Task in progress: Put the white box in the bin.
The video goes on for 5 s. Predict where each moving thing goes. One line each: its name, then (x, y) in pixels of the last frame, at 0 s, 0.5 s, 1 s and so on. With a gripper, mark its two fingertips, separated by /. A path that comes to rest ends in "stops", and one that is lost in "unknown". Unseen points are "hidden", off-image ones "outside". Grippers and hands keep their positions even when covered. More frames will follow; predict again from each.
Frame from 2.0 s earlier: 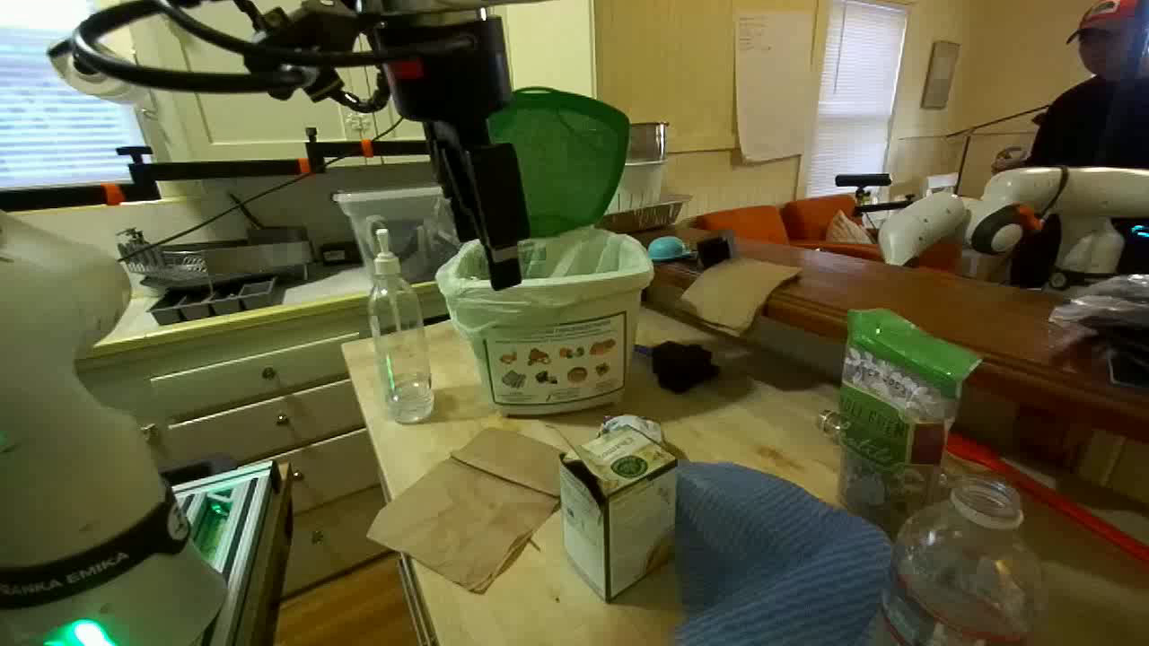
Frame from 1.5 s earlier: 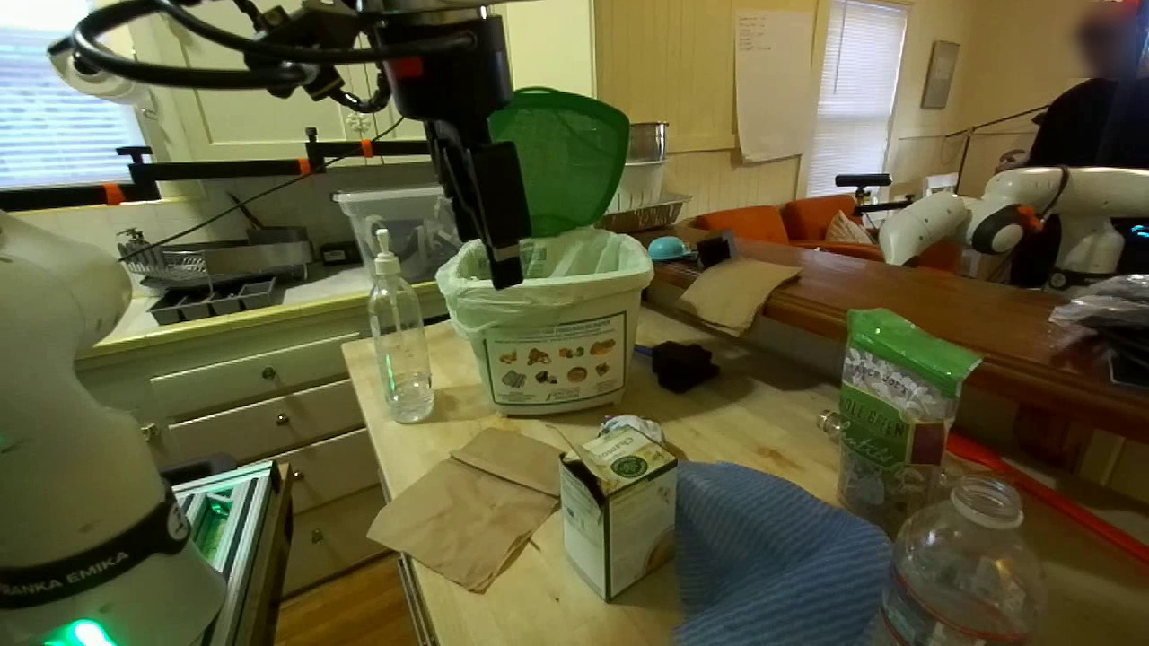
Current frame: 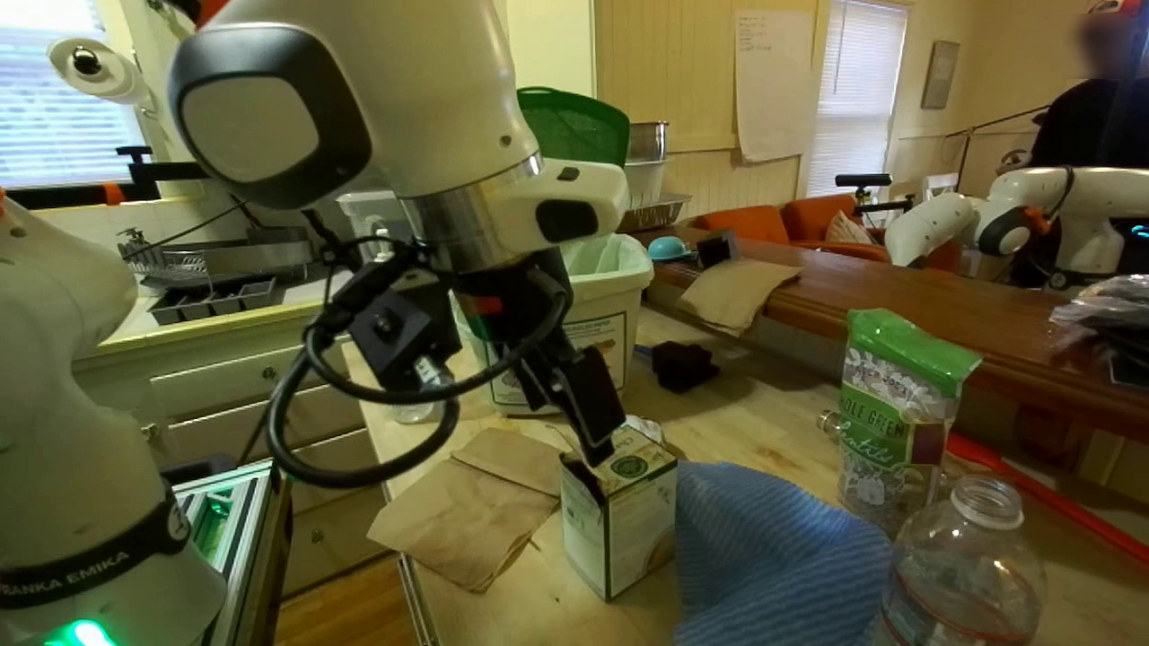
white cardboard box: (618, 511) (618, 511) (620, 509) (620, 506) (617, 502) (614, 499) (627, 471) (640, 441) (653, 411) (650, 323) (601, 380)
gripper: (599, 457)/(542, 409) (635, 476)/(574, 429) (639, 471)/(592, 434) (647, 472)/(593, 431) (645, 484)/(585, 435) (636, 489)/(588, 448) (638, 487)/(594, 450) (658, 464)/(611, 430) (673, 385)/(623, 361) (678, 292)/(626, 281) (677, 220)/(617, 218)

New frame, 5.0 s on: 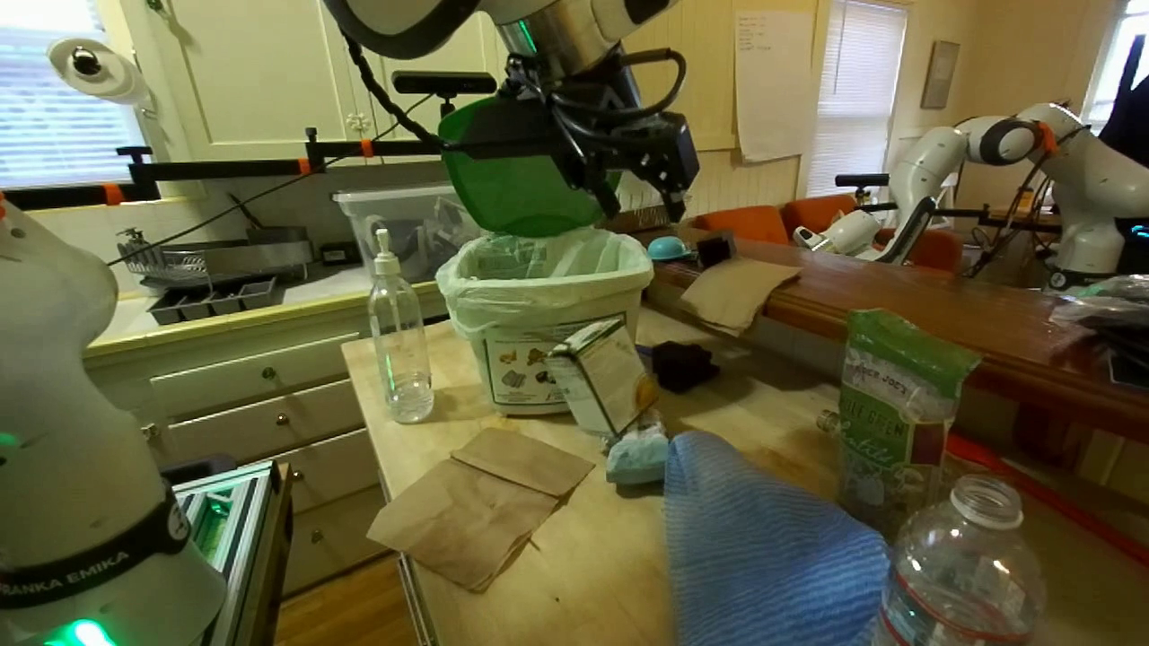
white cardboard box: (601, 380) (567, 397) (532, 414) (505, 427) (505, 427) (505, 427) (505, 427) (505, 427) (505, 427) (505, 427) (509, 442)
gripper: (677, 220)/(617, 218) (658, 211)/(590, 207) (598, 303)/(539, 270) (509, 375)/(475, 322) (512, 373)/(477, 320) (511, 382)/(471, 335) (506, 408)/(470, 364) (520, 406)/(483, 364) (520, 429)/(486, 382) (529, 449)/(494, 402) (534, 468)/(500, 419)

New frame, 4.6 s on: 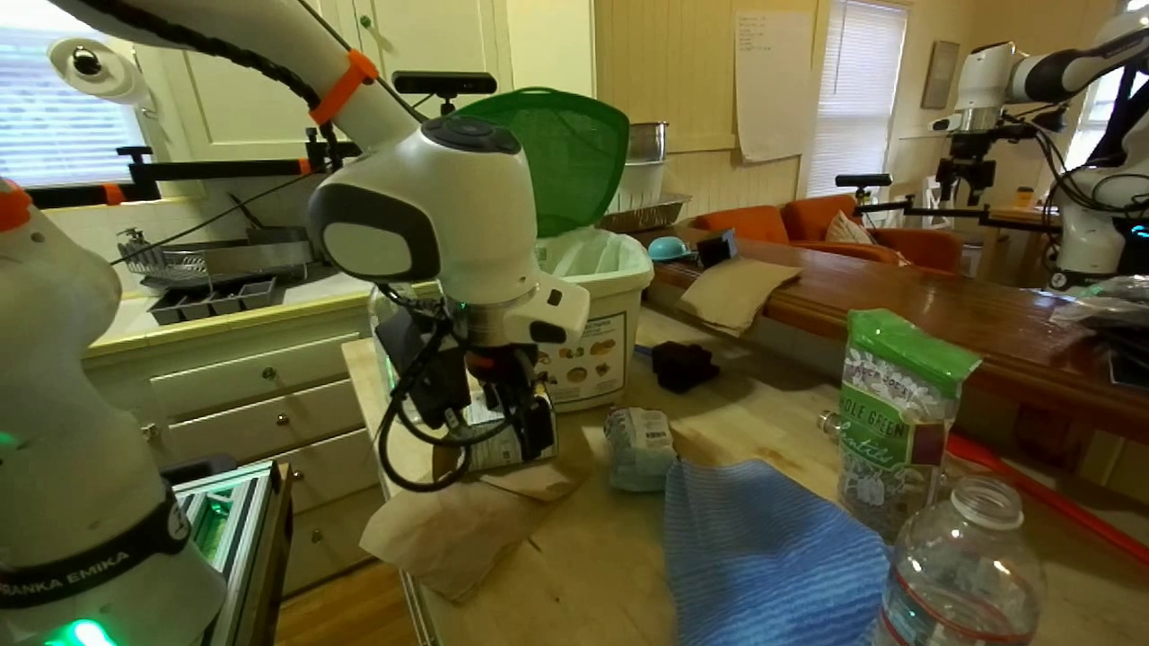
white cardboard box: (505, 427) (510, 445) (516, 464) (520, 482) stops
gripper: (530, 455)/(495, 408) (536, 472)/(502, 422) (540, 508)/(505, 452) (545, 508)/(515, 448) (545, 468)/(527, 410) (538, 470)/(520, 415) (537, 475)/(512, 427) (537, 473)/(507, 430) (527, 482)/(496, 440) (522, 484)/(505, 439) (517, 474)/(511, 426)

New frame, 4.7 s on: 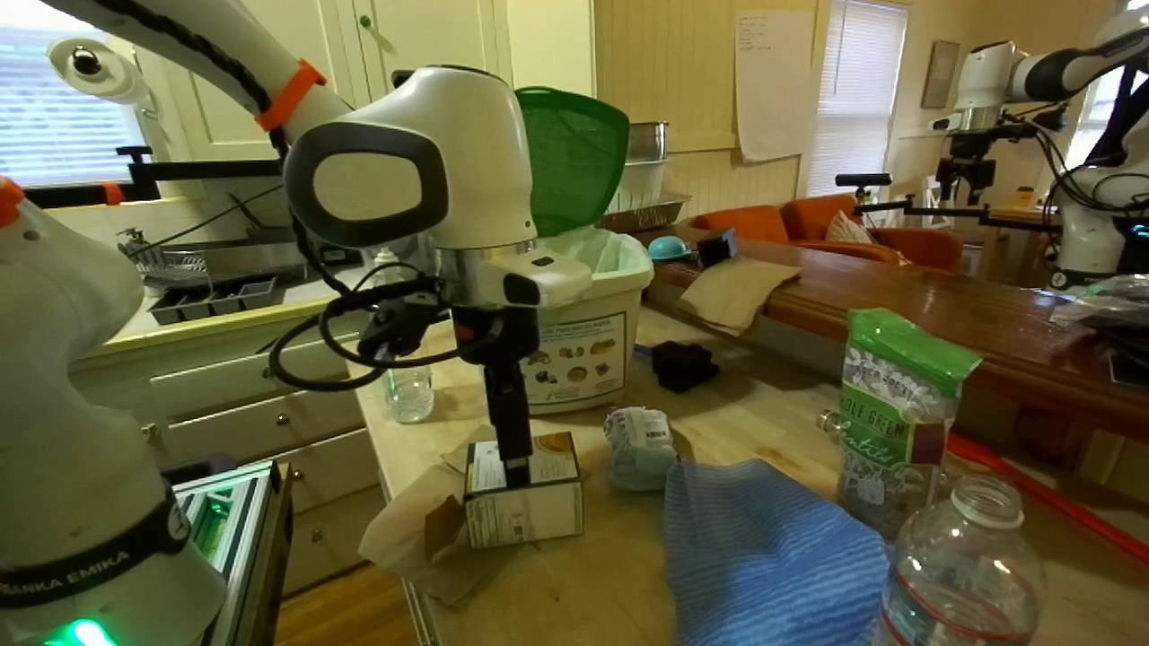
gripper: (520, 483)/(509, 436) (508, 474)/(504, 425) (487, 471)/(486, 422) (487, 474)/(484, 425) (507, 487)/(499, 434) (533, 501)/(526, 440) (557, 506)/(553, 436) (556, 502)/(558, 429) (554, 505)/(554, 433) (558, 495)/(555, 437) (559, 483)/(557, 452)

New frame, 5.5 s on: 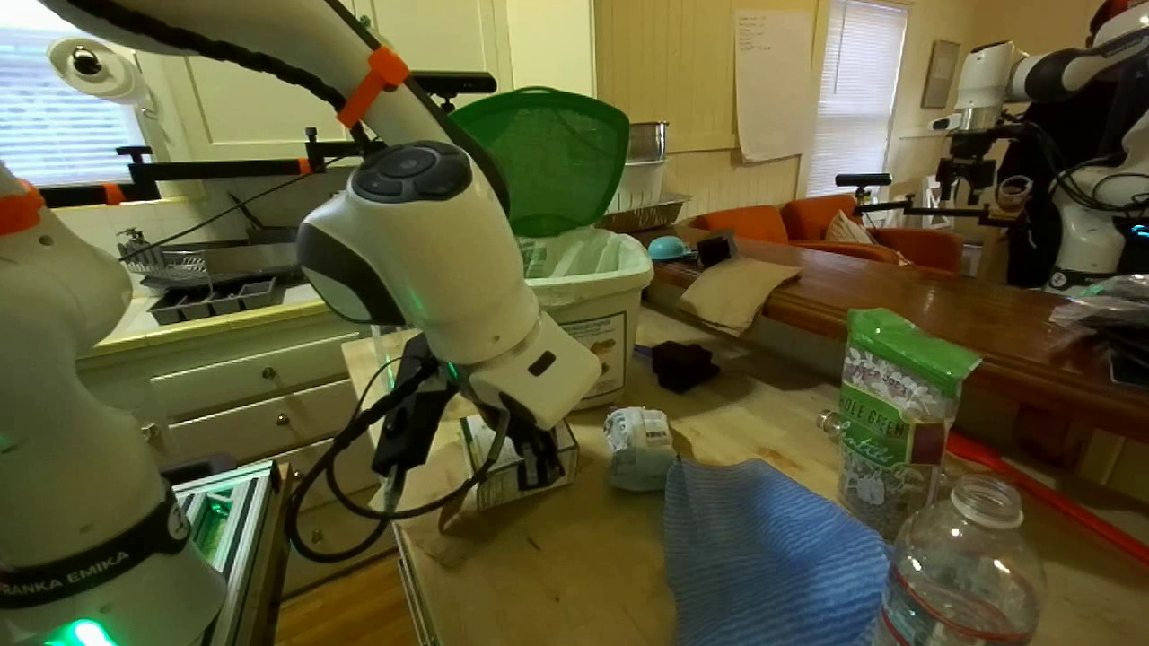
white cardboard box: (517, 456) (517, 456) (531, 449) (543, 415) (531, 371) (542, 319) (555, 271) (560, 241) (556, 232) hidden hidden
gripper: (554, 474)/(554, 471) (554, 475)/(554, 475) (570, 468)/(570, 468) (583, 433)/(583, 433) (576, 389)/(576, 389) (586, 328)/(586, 328) (605, 270)/(605, 270) (608, 239)/(608, 239) (598, 236)/(598, 236) (594, 230)/(594, 230) (589, 234)/(589, 233)

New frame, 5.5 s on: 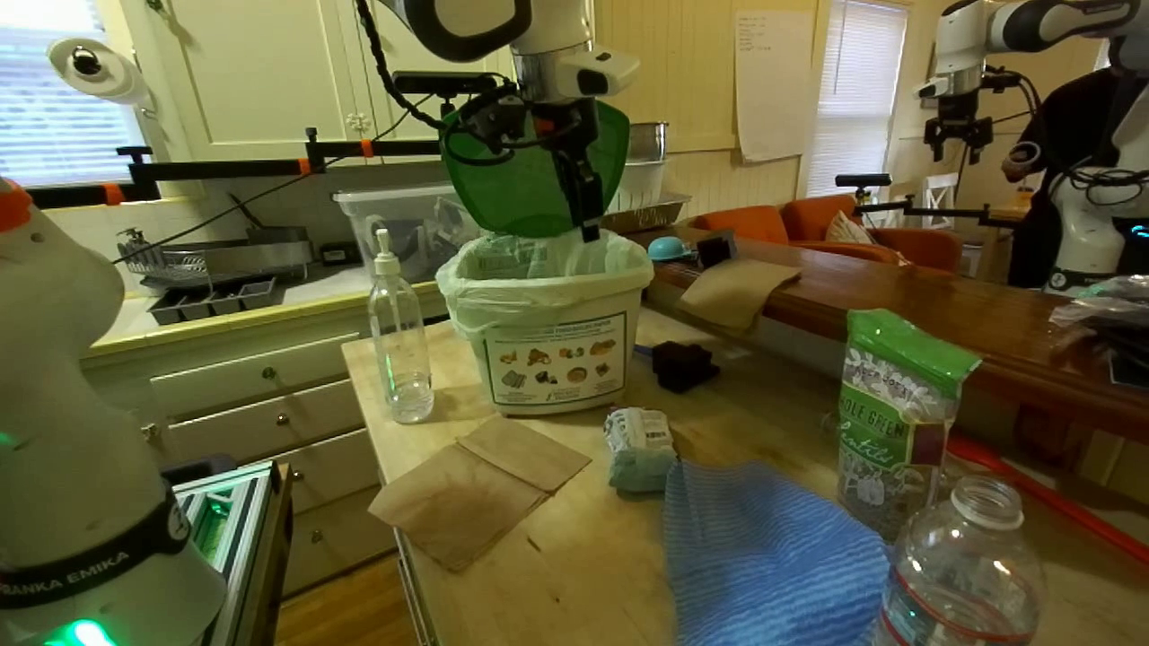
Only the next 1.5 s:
gripper: (592, 240)/(581, 226) (594, 235)/(574, 210) (574, 218)/(550, 192) (563, 193)/(535, 166)

